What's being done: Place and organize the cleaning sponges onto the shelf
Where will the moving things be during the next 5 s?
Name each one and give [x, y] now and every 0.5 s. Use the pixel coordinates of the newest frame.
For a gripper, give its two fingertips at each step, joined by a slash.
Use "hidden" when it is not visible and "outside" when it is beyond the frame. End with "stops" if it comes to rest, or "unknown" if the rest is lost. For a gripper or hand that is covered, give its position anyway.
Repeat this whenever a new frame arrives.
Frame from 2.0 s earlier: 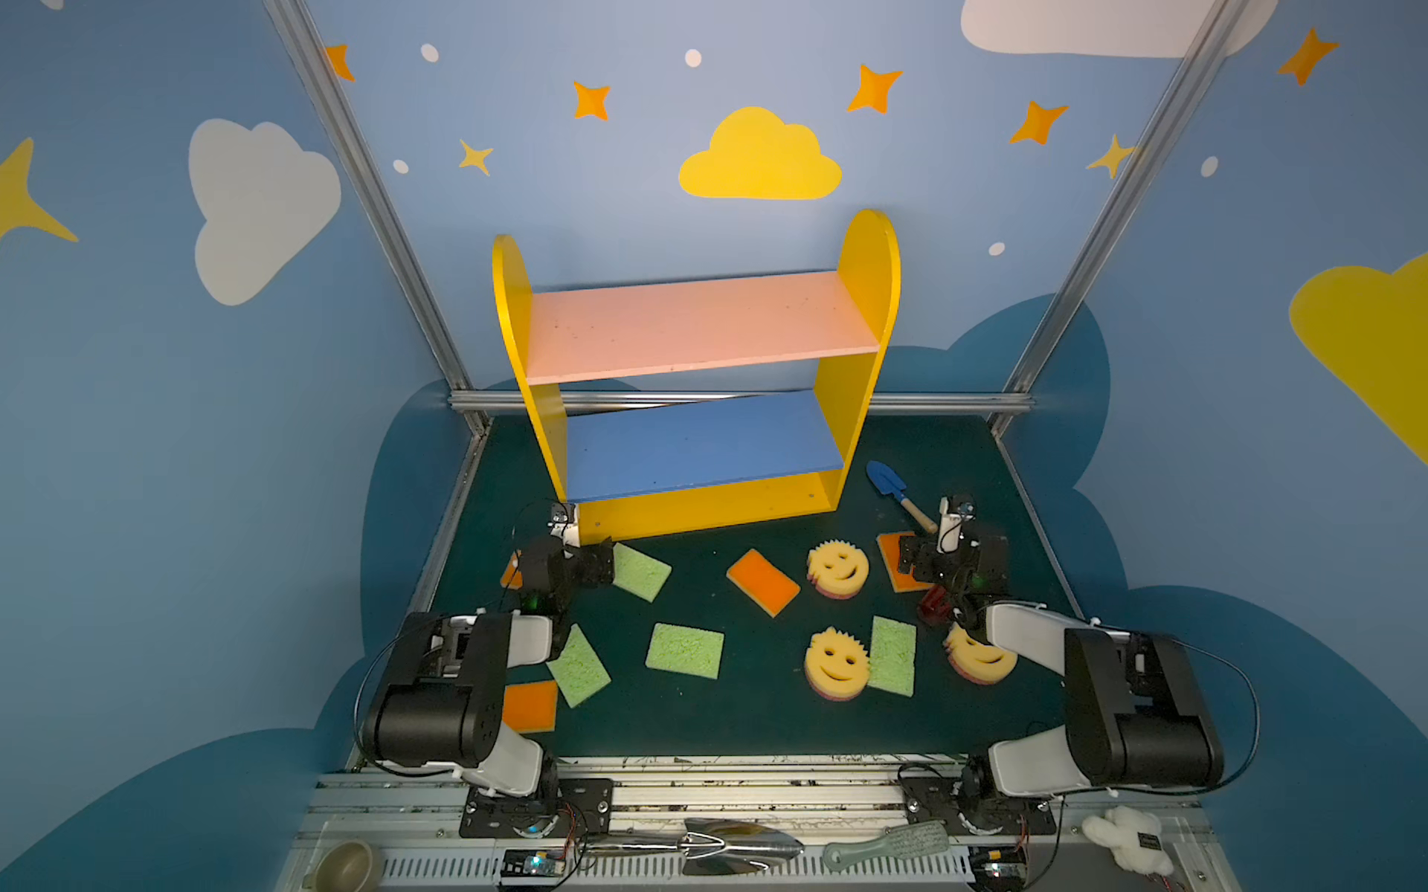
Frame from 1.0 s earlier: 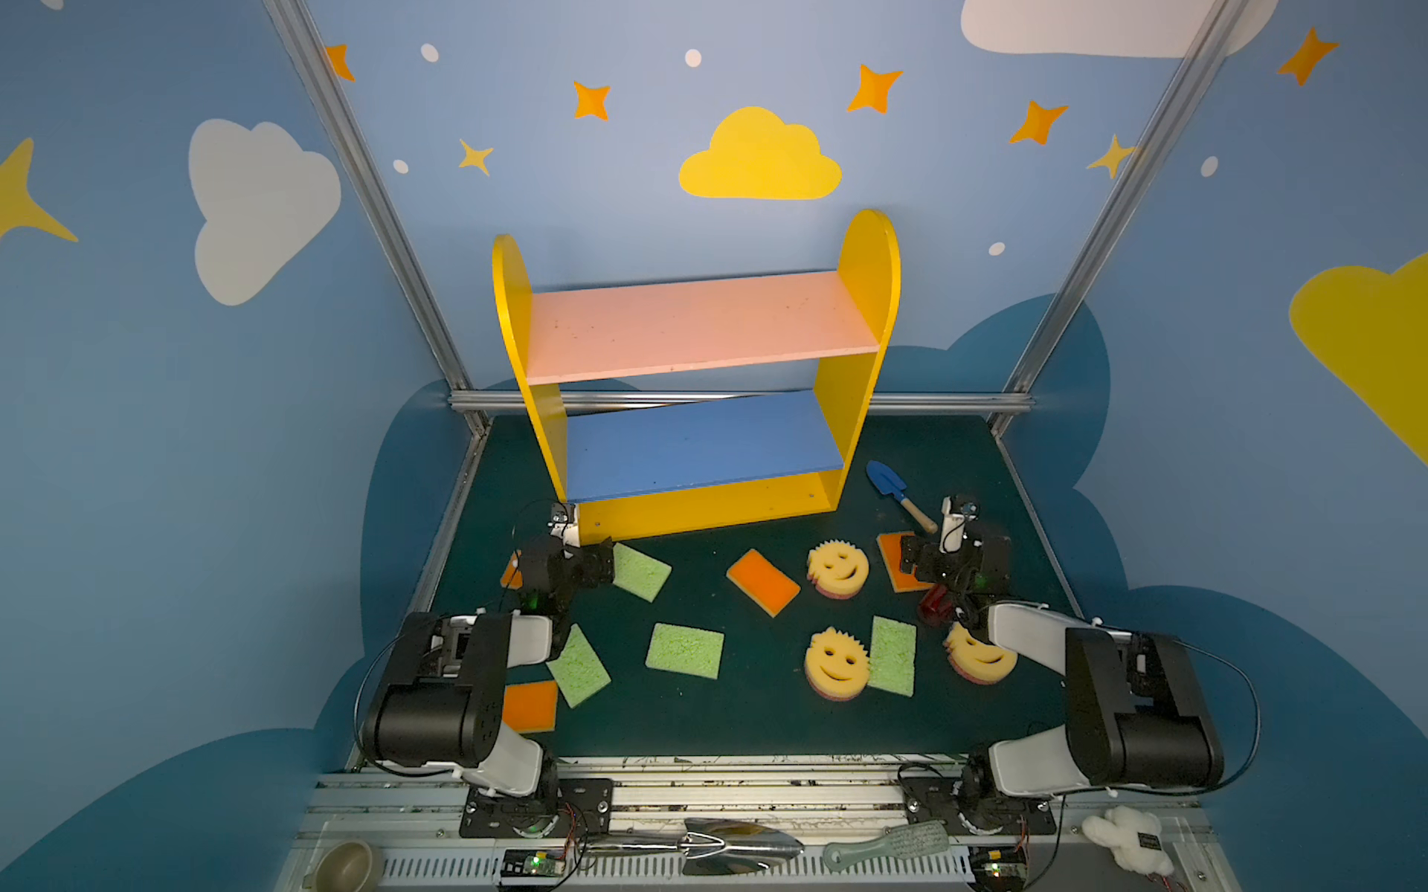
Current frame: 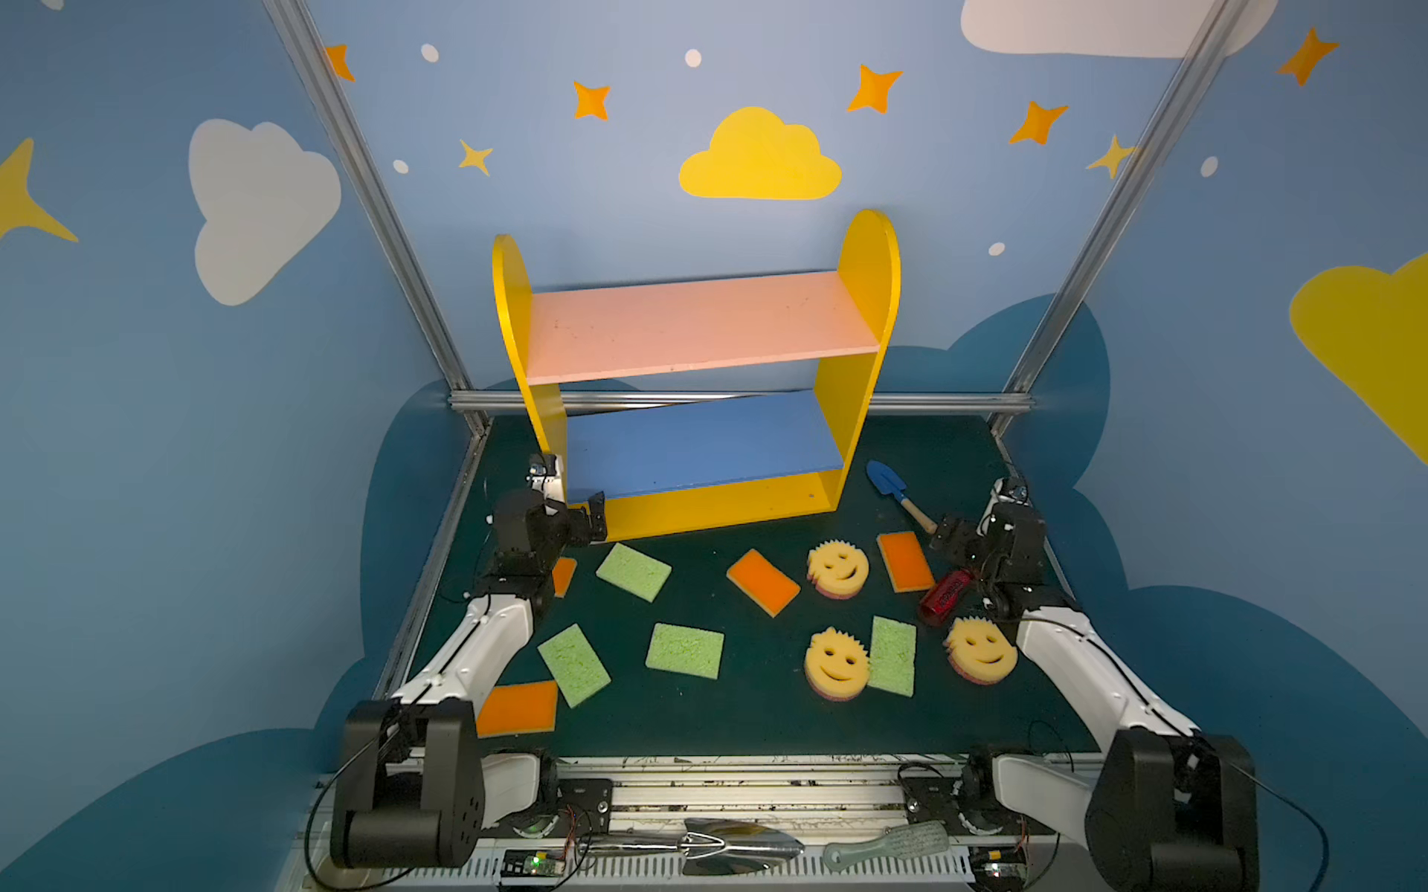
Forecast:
green rectangular sponge: [685, 651] [685, 651] [685, 651] [686, 650] [692, 641] [705, 626] [737, 606] [758, 587] [763, 576] [754, 549] [725, 495]
robot's left gripper: [545, 494]/[601, 494] [605, 536]/[658, 538] [622, 626]/[656, 621] [640, 648]/[665, 643] [659, 641]/[668, 639] [676, 623]/[676, 623] [713, 582]/[713, 582] [726, 579]/[726, 579] [720, 570]/[739, 571] [643, 580]/[694, 580] [604, 625]/[654, 612]
robot's right gripper: [945, 517]/[997, 535] [862, 510]/[903, 519] [788, 566]/[815, 564] [780, 585]/[807, 586] [785, 581]/[807, 582] [780, 584]/[804, 586] [787, 571]/[801, 575] [787, 567]/[796, 572] [791, 570]/[793, 571] [789, 545]/[790, 546] [751, 493]/[752, 495]

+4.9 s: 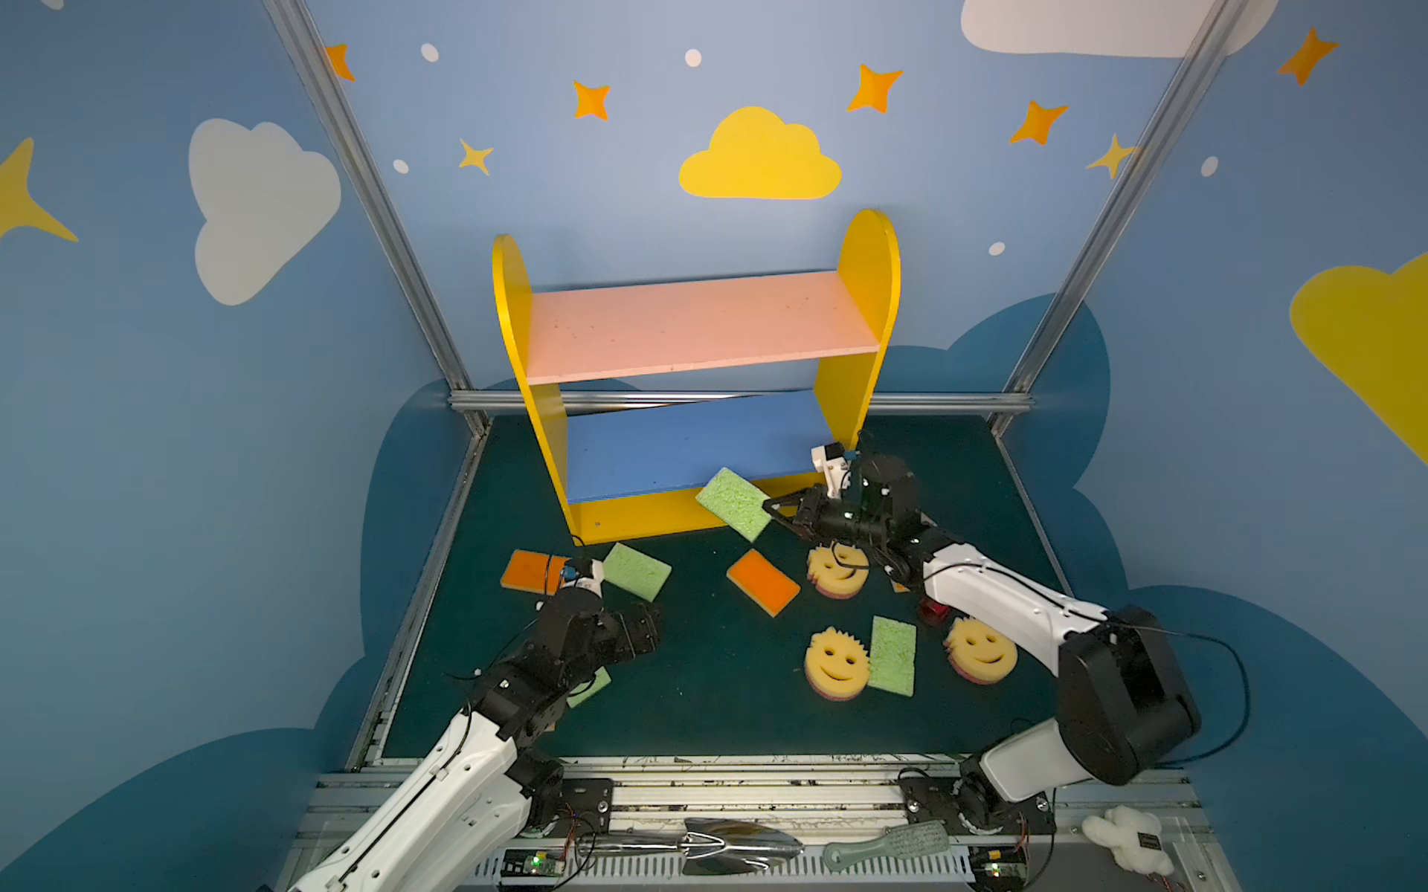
green rectangular sponge: [736, 504] [684, 471] [649, 465] [624, 382] [596, 355] [571, 339] stops
robot's left gripper: [609, 622]/[659, 610] [593, 622]/[644, 607] [585, 605]/[637, 590] [582, 597]/[636, 583] [582, 601]/[636, 588] [585, 601]/[639, 590] [584, 603]/[638, 592] [580, 591]/[635, 580] [580, 559]/[621, 551] [572, 452]/[617, 447] [591, 418]/[592, 418]
robot's right gripper: [762, 504]/[764, 505] [707, 473]/[708, 473] [686, 475]/[687, 475] [658, 374]/[659, 375] [609, 334]/[611, 335] [596, 337]/[609, 344] [581, 348]/[601, 355] [591, 354]/[598, 356] [593, 358]/[600, 361] [675, 357]/[684, 361] [735, 389]/[737, 390]

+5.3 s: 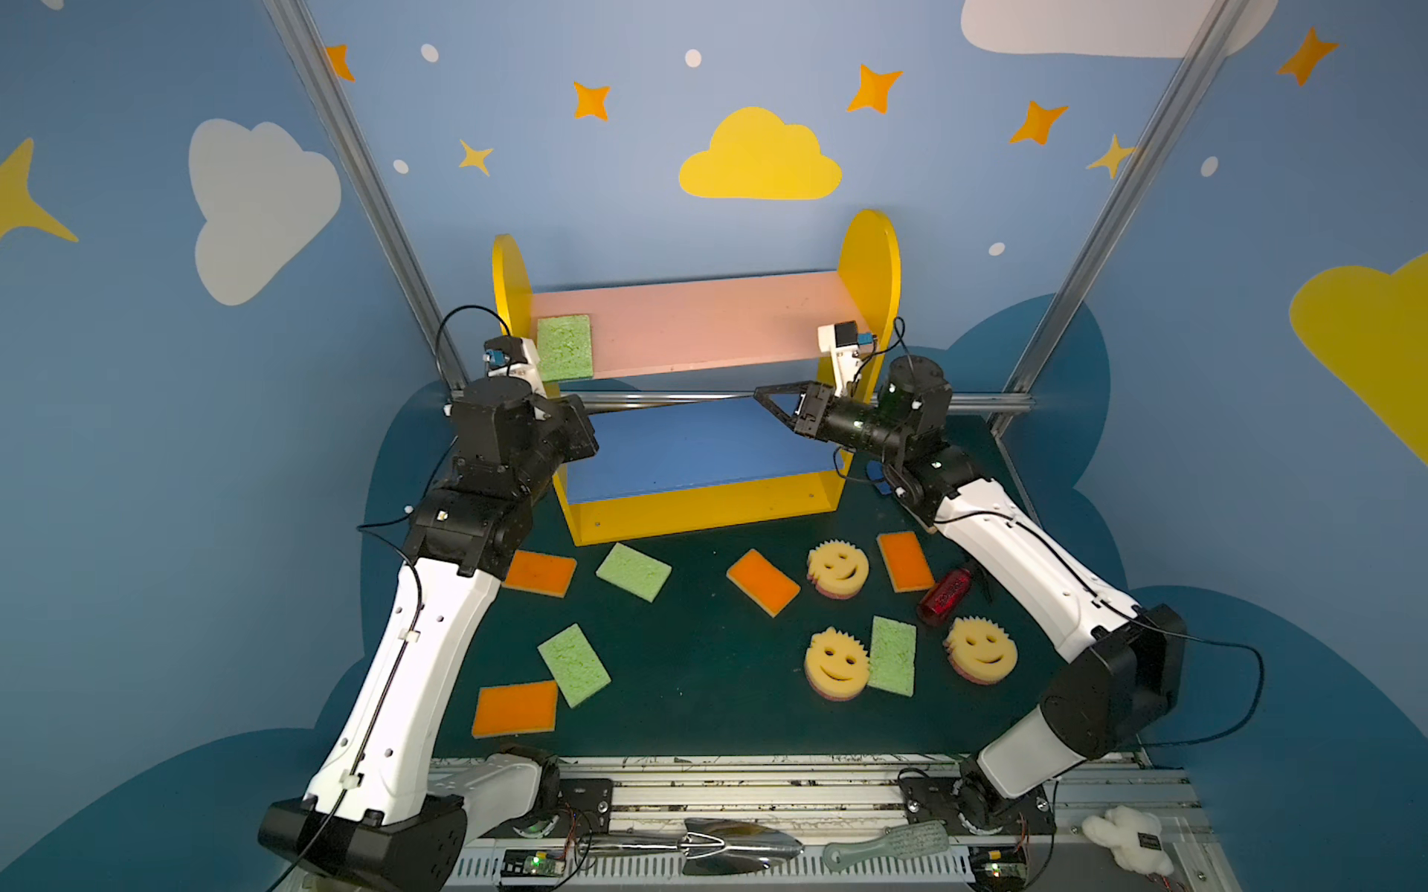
green rectangular sponge: [634, 573] [634, 573] [634, 573] [634, 573] [634, 573] [634, 573] [634, 573] [636, 572] [640, 571] [646, 555] [652, 529]
robot's left gripper: [571, 399]/[571, 399] [567, 387]/[567, 386] [570, 376]/[571, 376] [558, 380]/[571, 375] [587, 543]/[614, 534] [602, 602]/[631, 588] [606, 602]/[632, 586] [607, 580]/[623, 569] [619, 576]/[624, 573] [626, 555]/[626, 555] [635, 520]/[636, 519]
robot's right gripper: [758, 392]/[760, 393] [769, 391]/[771, 393] [775, 393]/[777, 395] [776, 396]/[781, 401] [768, 461]/[777, 464] [755, 525]/[769, 530] [754, 538]/[769, 546] [755, 540]/[770, 549] [755, 541]/[770, 550] [735, 537]/[754, 545] [693, 547]/[707, 549]

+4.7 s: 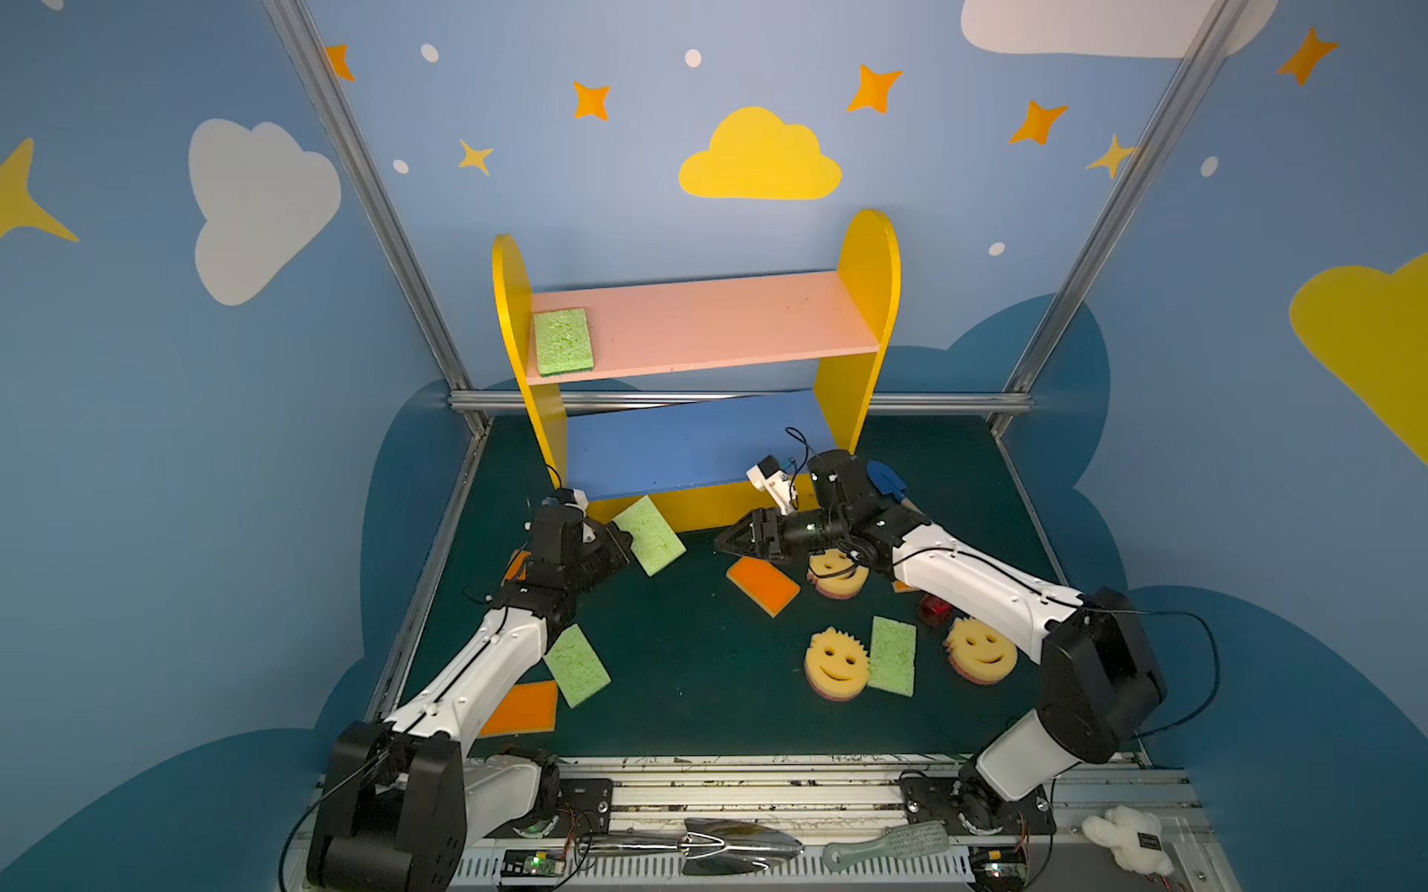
green rectangular sponge: [649, 535] [654, 524] [656, 518] [657, 512] [652, 476] [638, 407] [630, 356] [627, 326] [620, 325] [618, 334] [618, 337]
robot's left gripper: [629, 535]/[629, 535] [635, 519]/[636, 518] [637, 520]/[637, 520] [616, 530]/[651, 506] [584, 575]/[625, 549] [581, 584]/[623, 558] [585, 587]/[627, 562] [592, 589]/[635, 566] stops
robot's right gripper: [716, 543]/[732, 547] [687, 544]/[699, 545] [684, 539]/[690, 539] [686, 531]/[687, 531] [694, 502]/[694, 502] [683, 434]/[684, 434] [659, 386]/[660, 386] [663, 353]/[664, 353] [653, 351]/[653, 351] [643, 352]/[652, 353] [641, 352]/[653, 351]

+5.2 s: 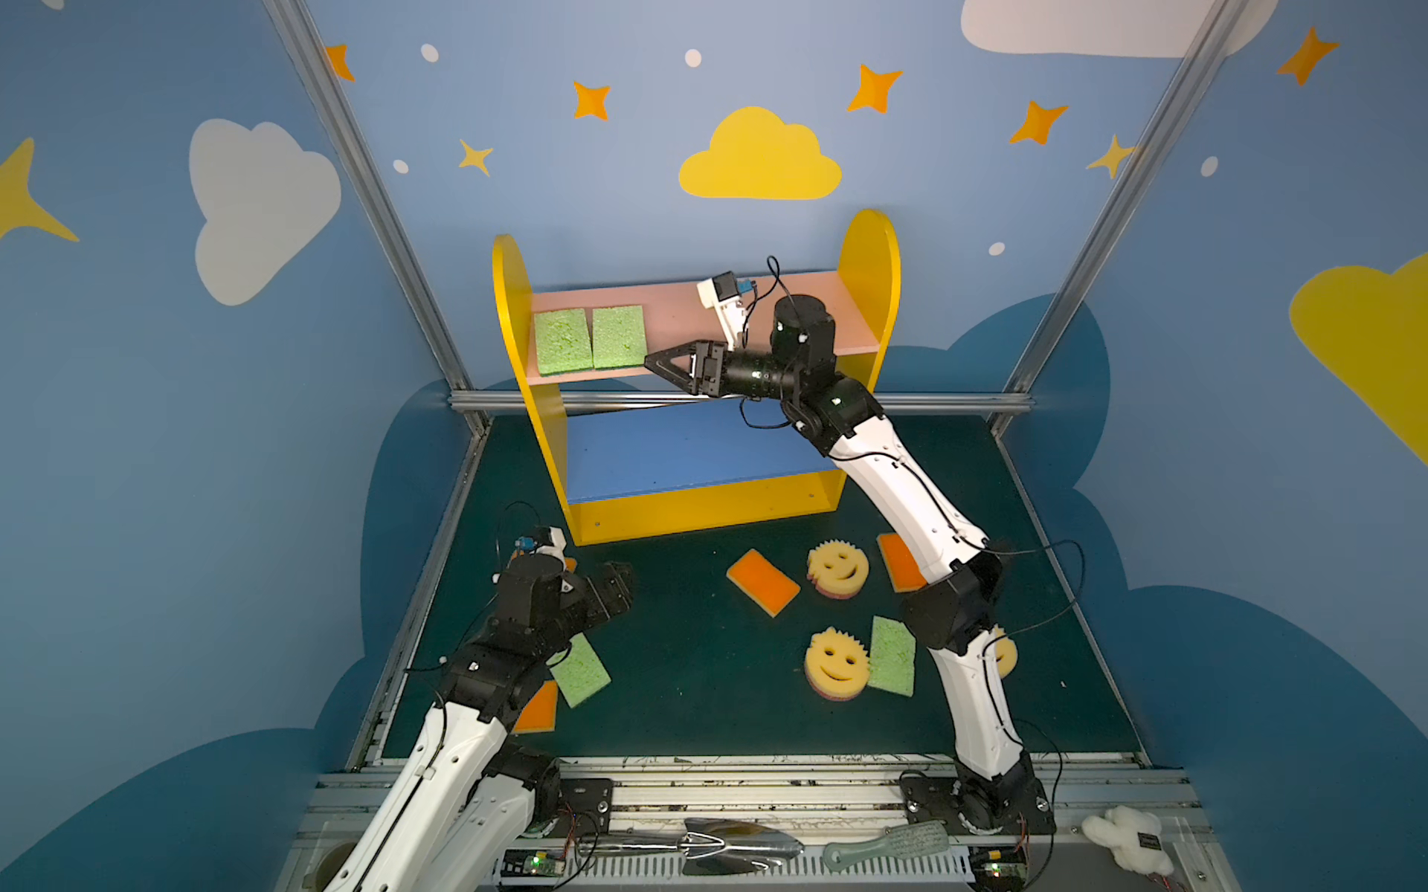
green rectangular sponge: [573, 665] [573, 665] [573, 665] hidden hidden hidden [656, 598] [659, 597] [663, 596] [672, 591] [680, 588]
robot's left gripper: [579, 591]/[628, 569] [564, 652]/[617, 627] [559, 678]/[612, 651] [584, 656]/[632, 634] [648, 629]/[698, 612] [643, 610]/[686, 591] [616, 639]/[653, 615] [615, 620]/[645, 596] [631, 600]/[638, 595] [642, 588]/[642, 587] [652, 584]/[653, 583]
robot's right gripper: [649, 359]/[662, 358] [689, 378]/[705, 374] [715, 441]/[731, 436] [737, 462]/[754, 458] [771, 487]/[788, 490] [788, 507]/[805, 513] [784, 517]/[801, 525] [780, 525]/[798, 534] [775, 529]/[793, 540] [758, 540]/[775, 549] [725, 557]/[733, 560]

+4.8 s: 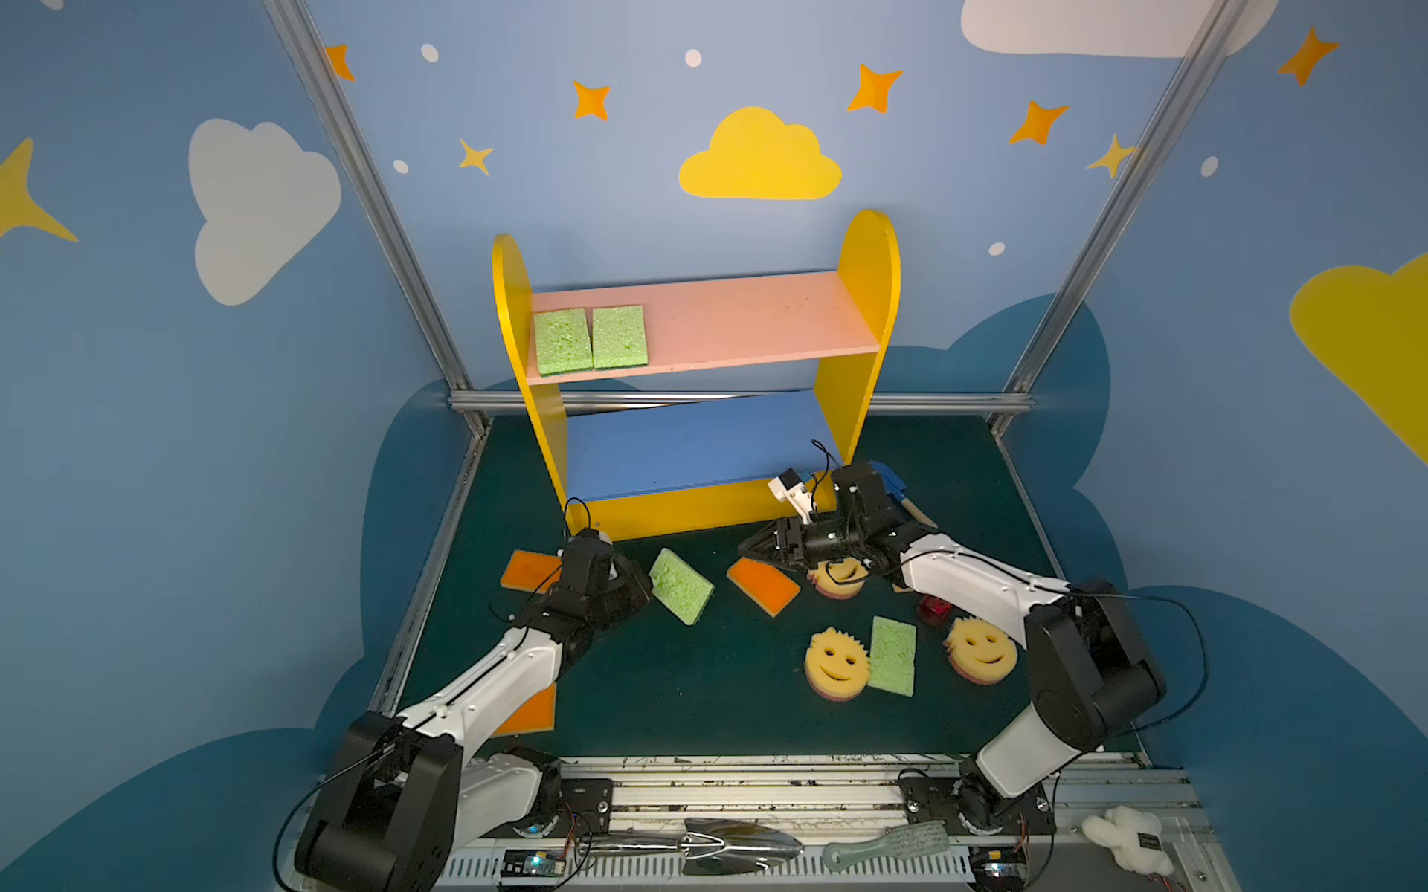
green rectangular sponge: [678, 586] [683, 589] [685, 586] [689, 582] [692, 576] [710, 546] [731, 430] [703, 344] [690, 314] [674, 313] [663, 317]
robot's left gripper: [650, 582]/[650, 581] [653, 584]/[653, 584] [655, 582]/[655, 582] [659, 575]/[660, 575] [635, 585]/[674, 559] [608, 604]/[646, 574] [606, 614]/[644, 585] stops
robot's right gripper: [738, 551]/[748, 556] [716, 567]/[726, 570] [707, 580]/[719, 582] [708, 584]/[713, 585] [714, 582]/[715, 583] [740, 556]/[742, 556] [763, 451]/[765, 451] [734, 366]/[735, 366] [720, 335]/[722, 336] [701, 333]/[702, 333] [686, 333]/[692, 337]

